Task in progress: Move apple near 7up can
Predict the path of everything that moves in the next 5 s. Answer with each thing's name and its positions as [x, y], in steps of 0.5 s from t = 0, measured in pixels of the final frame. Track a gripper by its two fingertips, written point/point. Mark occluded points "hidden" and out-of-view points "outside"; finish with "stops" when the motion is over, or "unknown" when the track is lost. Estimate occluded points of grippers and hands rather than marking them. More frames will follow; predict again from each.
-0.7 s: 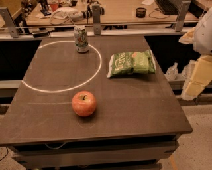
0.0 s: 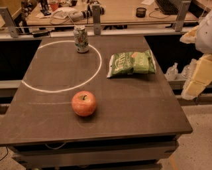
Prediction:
robot gripper with yellow fingers: [186, 97]/[181, 40] [173, 98]/[185, 45] [154, 101]/[173, 51] [134, 105]/[154, 55] [121, 107]/[138, 56] [113, 111]/[131, 60] [107, 115]/[124, 63] [97, 123]/[109, 70] [90, 128]/[101, 75] [84, 132]/[94, 80] [79, 127]/[87, 89]

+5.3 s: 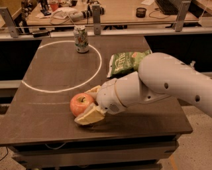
red apple: [82, 106] [84, 100] [93, 84] [103, 70] [107, 61] [110, 54] [111, 51] [112, 44] [108, 40] [103, 40] [102, 43]
robot gripper with yellow fingers: [76, 121]/[81, 95] [77, 114]/[84, 91] [85, 96]/[94, 76] [95, 81]/[106, 63] [99, 70]/[109, 55] [101, 63]/[111, 49] [102, 60]/[113, 46] [102, 51]/[113, 39] [98, 46]/[108, 36] [94, 44]/[104, 35] [92, 47]/[102, 37]

